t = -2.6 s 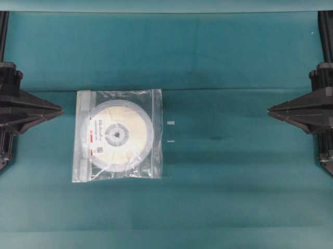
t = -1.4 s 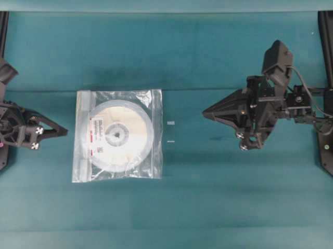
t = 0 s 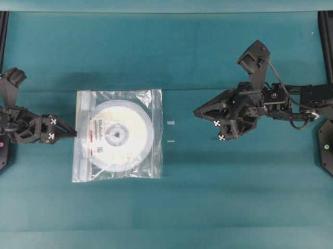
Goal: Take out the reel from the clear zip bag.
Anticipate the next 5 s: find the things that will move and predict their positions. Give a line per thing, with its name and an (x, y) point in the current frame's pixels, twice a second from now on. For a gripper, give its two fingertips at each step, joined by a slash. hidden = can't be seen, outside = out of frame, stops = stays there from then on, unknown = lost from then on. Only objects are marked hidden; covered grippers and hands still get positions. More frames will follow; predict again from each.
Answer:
white component reel: (117, 135) (117, 135) (118, 135) (121, 136) (125, 136) (127, 136) (127, 136) (126, 136) (125, 136) (125, 136) (121, 136)
robot's left gripper: (80, 135)/(91, 135) (86, 137)/(100, 138) (95, 136)/(105, 137) (102, 134)/(104, 135) (103, 132)/(104, 132) (102, 132)/(103, 132) stops
robot's right gripper: (198, 110)/(200, 109) (198, 110)/(199, 108) (198, 109)/(200, 108) (201, 115)/(203, 113) (193, 128)/(205, 112) (174, 136)/(190, 119) (160, 138)/(177, 122) (151, 134)/(170, 122) (147, 132)/(167, 122) (146, 131)/(166, 122) (139, 131)/(160, 122)

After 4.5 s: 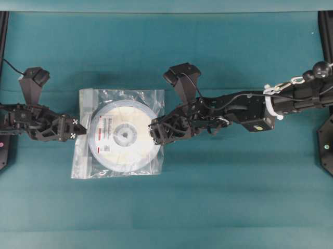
white component reel: (125, 136) (121, 136) (118, 136) (116, 137) (115, 137) (115, 138) (122, 139) (131, 141) (145, 141) (158, 141) (171, 141)
robot's right gripper: (146, 131)/(166, 122) (139, 131)/(160, 122) (135, 132)/(155, 123) (132, 132)/(153, 123) (133, 131)/(151, 123) (140, 131)/(150, 127) (149, 131)/(154, 129) (156, 131)/(160, 129) (177, 133)/(181, 131) (191, 132)/(196, 130) (204, 131)/(208, 130)

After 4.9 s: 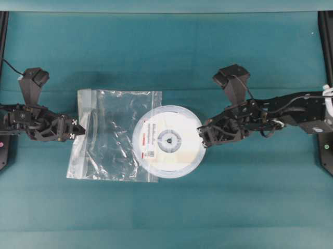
white component reel: (169, 142) (180, 140) (191, 139) (199, 139) (204, 139) stops
robot's left gripper: (100, 133)/(100, 133) (100, 133)/(100, 133) (100, 133)/(100, 133) (100, 133)/(100, 133) (100, 133)/(100, 133) (100, 133)/(101, 133) (101, 133)/(101, 133) (103, 131)/(104, 132) (98, 130)/(111, 131) (91, 125)/(101, 130) (71, 112)/(74, 127)
robot's right gripper: (201, 131)/(204, 129) (217, 127)/(221, 126) (227, 128)/(230, 126) (230, 128)/(234, 127) (237, 126)/(241, 124) (237, 126)/(240, 125) (233, 128)/(244, 123) (226, 130)/(248, 122) (225, 130)/(247, 121) (220, 126)/(240, 113) (212, 116)/(228, 94)

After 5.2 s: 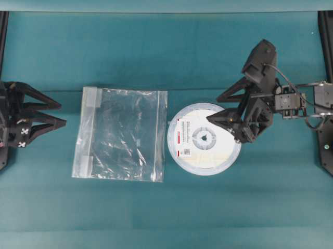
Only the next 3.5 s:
robot's left gripper: (69, 109)/(72, 130) (67, 99)/(67, 127) (62, 107)/(58, 141) (61, 107)/(56, 141) (58, 105)/(53, 139) stops
robot's right gripper: (209, 121)/(221, 95) (215, 121)/(222, 87) (250, 118)/(254, 79) (253, 122)/(257, 83) (253, 124)/(257, 85) stops

